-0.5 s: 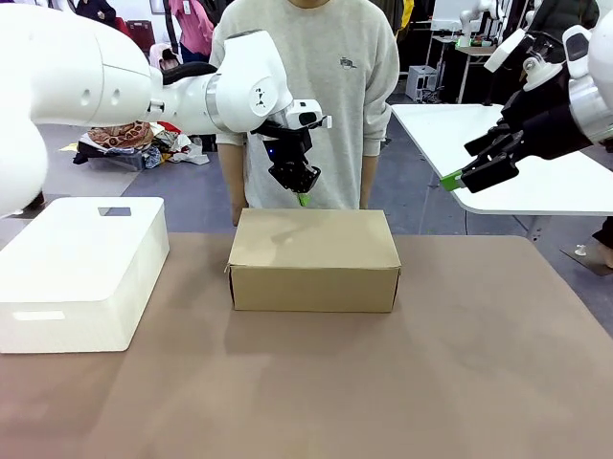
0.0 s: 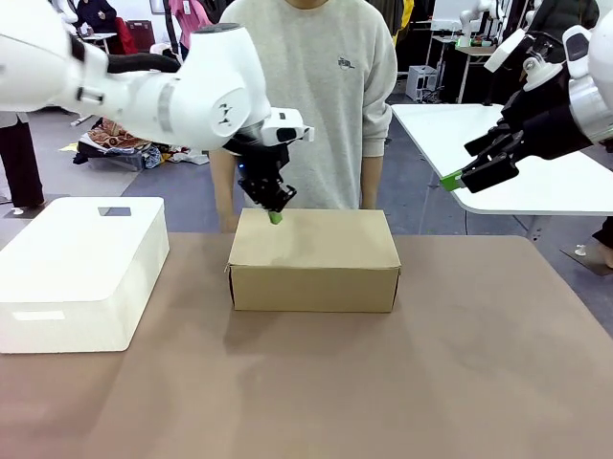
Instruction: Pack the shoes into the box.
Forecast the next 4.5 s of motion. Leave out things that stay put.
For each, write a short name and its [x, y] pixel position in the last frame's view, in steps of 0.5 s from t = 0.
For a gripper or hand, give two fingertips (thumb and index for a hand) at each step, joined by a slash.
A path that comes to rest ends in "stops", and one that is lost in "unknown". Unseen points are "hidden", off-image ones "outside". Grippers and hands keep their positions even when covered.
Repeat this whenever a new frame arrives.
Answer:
brown cardboard shoe box: [314, 260] [314, 260] [314, 260] [361, 241] [440, 210] [502, 168] stops
hand on the left: outside outside [228, 235]/[222, 251] [279, 216]/[278, 239] [363, 183]/[371, 220] [473, 166]/[496, 192] [472, 170]/[490, 185] [454, 170]/[456, 186] outside outside
hand on the right: outside outside [405, 236]/[404, 255] [426, 207]/[431, 221] [462, 159]/[475, 164] [454, 143]/[480, 124] [440, 138]/[458, 121] [425, 132]/[440, 118] outside outside
robot's left gripper: [279, 222]/[279, 222] [255, 229]/[241, 222] [242, 224]/[211, 207] [232, 210]/[197, 189] [230, 189]/[194, 167] stops

